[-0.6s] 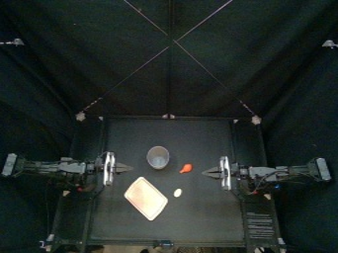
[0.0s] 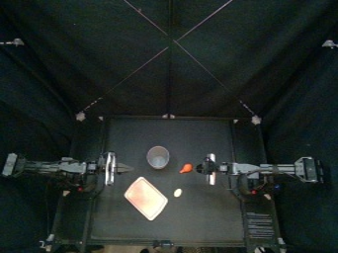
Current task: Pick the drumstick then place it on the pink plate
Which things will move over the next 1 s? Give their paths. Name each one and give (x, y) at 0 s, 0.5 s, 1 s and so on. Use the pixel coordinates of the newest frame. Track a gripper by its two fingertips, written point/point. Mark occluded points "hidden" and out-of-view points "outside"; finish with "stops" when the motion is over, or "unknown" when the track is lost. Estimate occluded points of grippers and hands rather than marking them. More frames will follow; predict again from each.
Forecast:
right gripper: (196, 168)/(196, 171) (185, 163)/(185, 175) (180, 163)/(181, 176)

